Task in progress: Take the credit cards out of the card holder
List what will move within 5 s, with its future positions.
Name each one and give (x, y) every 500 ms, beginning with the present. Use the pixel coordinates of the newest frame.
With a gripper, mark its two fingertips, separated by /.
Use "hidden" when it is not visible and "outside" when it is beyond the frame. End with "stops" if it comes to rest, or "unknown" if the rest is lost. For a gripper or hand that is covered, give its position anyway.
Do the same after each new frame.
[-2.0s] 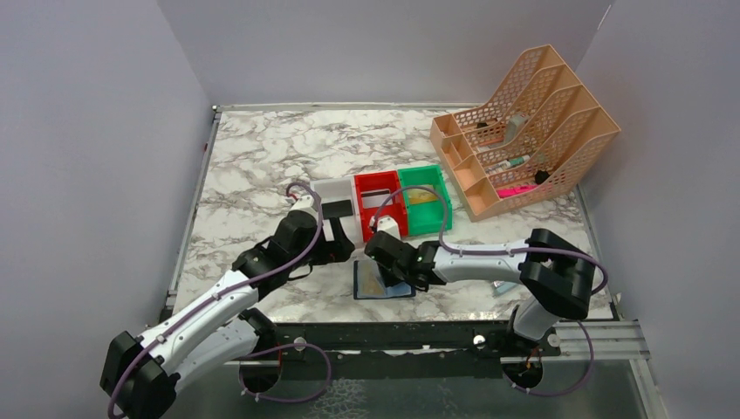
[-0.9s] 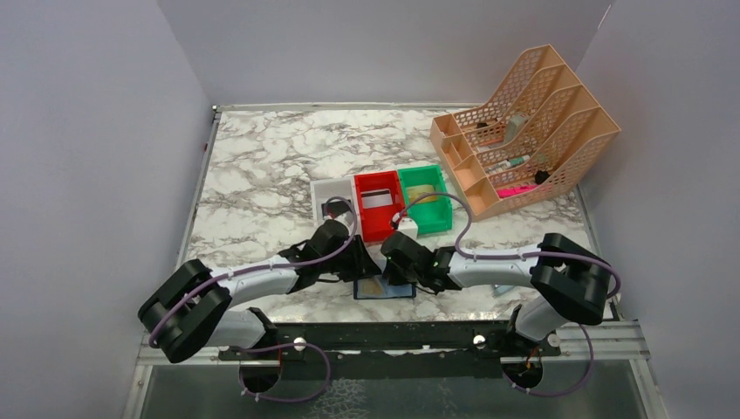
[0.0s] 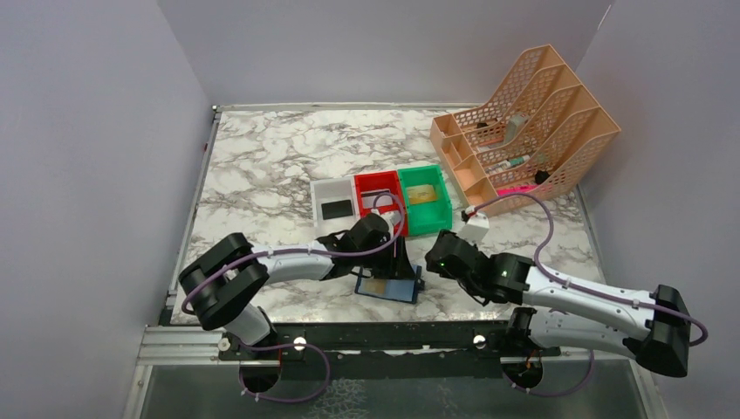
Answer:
robot's left gripper: (404, 277)/(416, 277) (397, 266)/(412, 268) (355, 263)/(372, 262) (364, 275)/(378, 275) (375, 279)/(383, 279) (374, 276)/(383, 276) (353, 264)/(369, 262) (333, 261)/(354, 256) (331, 261)/(353, 255) (340, 264)/(361, 260) (357, 266)/(377, 264)
robot's right gripper: (427, 255)/(443, 258) (421, 252)/(436, 254) (387, 281)/(398, 280) (383, 275)/(387, 275) (385, 274)/(387, 273) (387, 274)/(387, 274) (385, 269)/(391, 268) (369, 272)/(381, 268) (375, 271)/(379, 270) (377, 269)/(377, 269) (382, 274)/(382, 274)

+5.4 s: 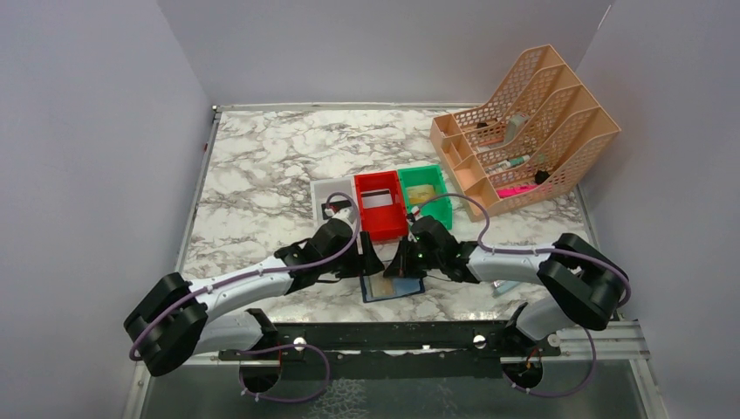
robot's left gripper: (364, 269)/(384, 267) (371, 272)/(388, 271) (380, 273)/(394, 272) (386, 270)/(398, 269) (402, 267)/(414, 267) (397, 265)/(411, 266) (384, 262)/(401, 261) (386, 264)/(403, 264) (390, 272)/(407, 272) (394, 275)/(406, 274) (396, 276)/(400, 275)
robot's right gripper: (385, 273)/(385, 273) (388, 273)/(388, 273) (389, 272)/(389, 272) (401, 264)/(408, 265) (424, 245)/(434, 247) (426, 248)/(437, 251) (412, 262)/(416, 263) (412, 270)/(416, 270) stops

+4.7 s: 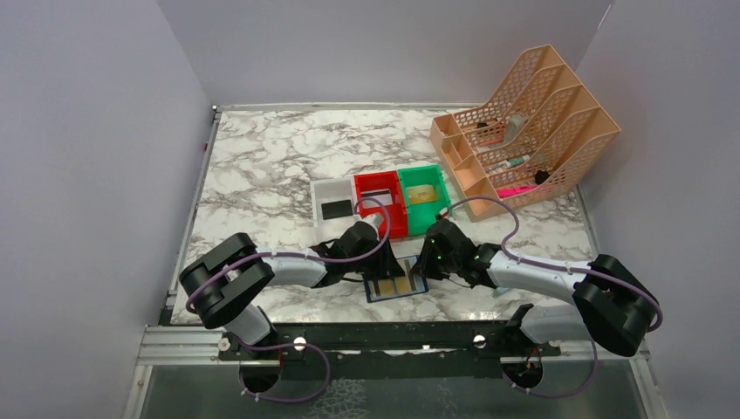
robot's left gripper: (395, 275)/(404, 274) (396, 275)/(399, 275) (396, 276)/(396, 276) (393, 276)/(393, 276) (391, 277)/(391, 277) (390, 277)/(391, 277) (389, 278)/(393, 277) (392, 276)/(392, 276) (389, 275)/(389, 275) (391, 275)/(395, 275) (392, 281)/(393, 280)

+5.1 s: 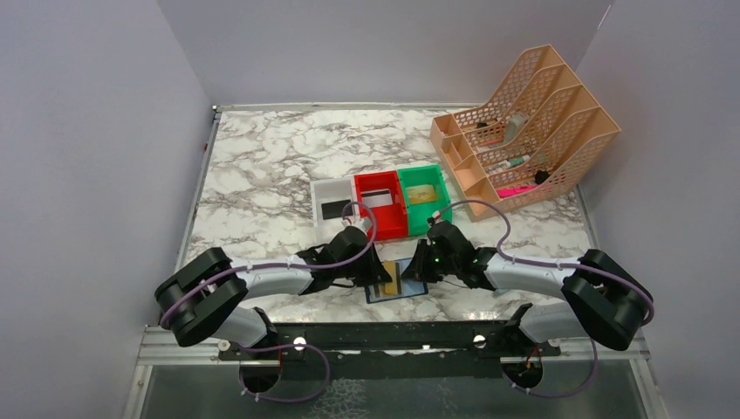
gold card with black stripe: (391, 278) (383, 273) (376, 266) (366, 256) (362, 252) (362, 247) (358, 230) (378, 239) (384, 242) (386, 245) (390, 245)
robot's left gripper: (390, 279)/(391, 279) (382, 272)/(382, 272) (378, 267)/(378, 267) (365, 258)/(365, 258) (363, 257)/(363, 257) (362, 248)/(362, 248) (359, 237)/(359, 237) (376, 243)/(376, 243) (381, 246)/(381, 246) (383, 248)/(383, 248) (382, 247)/(386, 249)
robot's right gripper: (403, 276)/(405, 276) (404, 274)/(409, 275) (399, 270)/(406, 271) (390, 277)/(395, 277) (390, 262)/(398, 262) (397, 241)/(423, 241) (401, 243)/(418, 245) (395, 241)/(402, 242) (393, 246)/(394, 246) stops

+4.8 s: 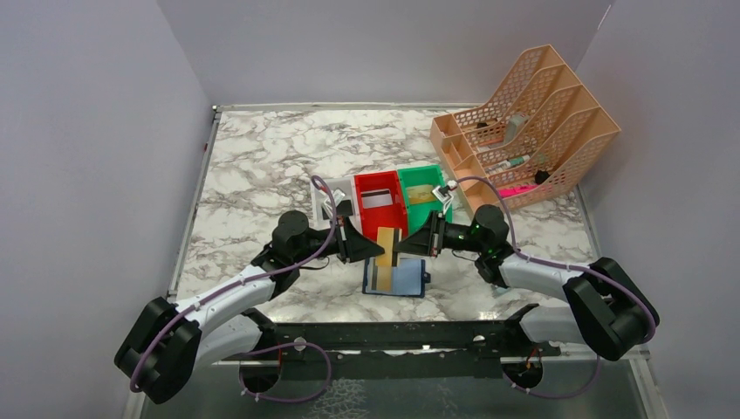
gold card with black stripe: (388, 247) (392, 243) (410, 219) (429, 196) (420, 196) hidden hidden hidden hidden hidden (423, 193)
robot's left gripper: (384, 249)/(384, 249) (375, 244)/(388, 247) (326, 218)/(356, 221) (304, 230)/(337, 234) stops
robot's right gripper: (394, 249)/(394, 249) (398, 245)/(398, 245) (422, 218)/(422, 218) (431, 199)/(431, 199) (430, 190)/(430, 190) (426, 182)/(426, 182) (427, 185)/(427, 185) (424, 187)/(425, 186) (424, 192)/(425, 189) (422, 195)/(426, 186) (413, 174)/(436, 161)

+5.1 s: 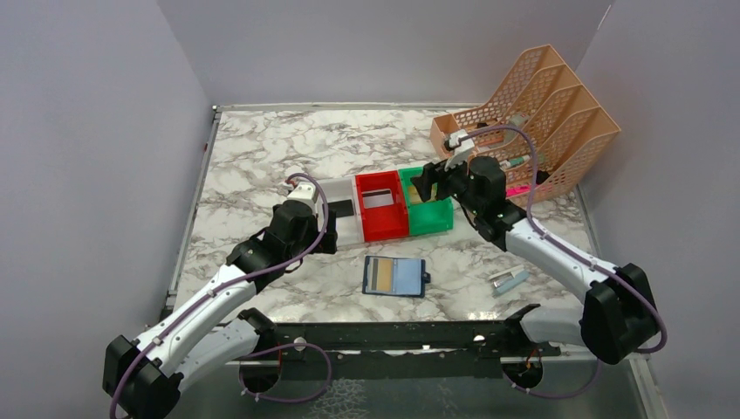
robot's left gripper: (302, 230)/(336, 234) (311, 236)/(343, 240) (365, 263)/(385, 270) (374, 273)/(384, 276) (376, 276)/(382, 278) (367, 272)/(377, 275) (373, 269)/(378, 270) (375, 271)/(378, 272) (363, 271)/(371, 273) stops
robot's right gripper: (411, 179)/(432, 169) (408, 240)/(417, 240) (389, 274)/(395, 275) (388, 278)/(394, 280) (386, 276)/(390, 278) stops

